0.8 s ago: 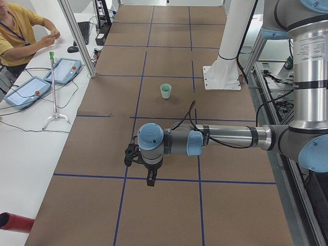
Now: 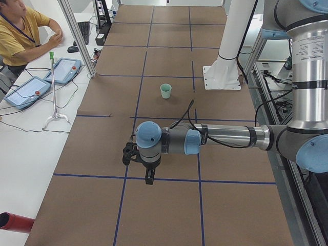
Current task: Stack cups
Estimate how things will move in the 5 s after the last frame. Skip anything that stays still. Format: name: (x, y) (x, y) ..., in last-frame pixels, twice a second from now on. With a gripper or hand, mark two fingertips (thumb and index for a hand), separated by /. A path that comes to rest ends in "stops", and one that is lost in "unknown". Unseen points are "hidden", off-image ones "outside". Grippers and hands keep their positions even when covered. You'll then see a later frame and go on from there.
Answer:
light green cup: hidden hidden (154, 145) (154, 145) (154, 145) (154, 141) (152, 121) (149, 101) (153, 83) (159, 81) (162, 82)
black gripper: (149, 184)/(151, 177) (150, 172)/(151, 165) (151, 159)/(152, 152) (152, 156)/(153, 148) (154, 153)/(154, 147) (154, 146)/(154, 143) (153, 125)/(152, 122) (151, 103)/(150, 100) (157, 84)/(155, 82) (163, 81)/(161, 80) (166, 82)/(164, 80)
hand on the left: (58, 33)/(61, 35) (58, 34)/(62, 36) (58, 35)/(62, 38) (58, 35)/(62, 38) (58, 35)/(61, 37) (55, 33)/(59, 35) (42, 24)/(45, 22) (29, 14)/(31, 10) (20, 9)/(21, 2) (18, 10)/(19, 4) (19, 11)/(20, 5)

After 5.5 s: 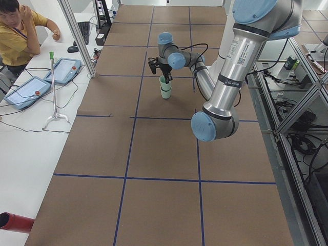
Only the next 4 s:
black gripper: (169, 83)/(167, 81) (169, 84)/(166, 81) (162, 100)/(160, 95) (149, 126)/(149, 120) (149, 155)/(150, 149) (156, 187)/(158, 180) stops
hand on the left: (21, 11)/(22, 6) (23, 12)/(23, 7) (33, 19)/(35, 16) (49, 30)/(53, 30) (56, 34)/(60, 36) stops

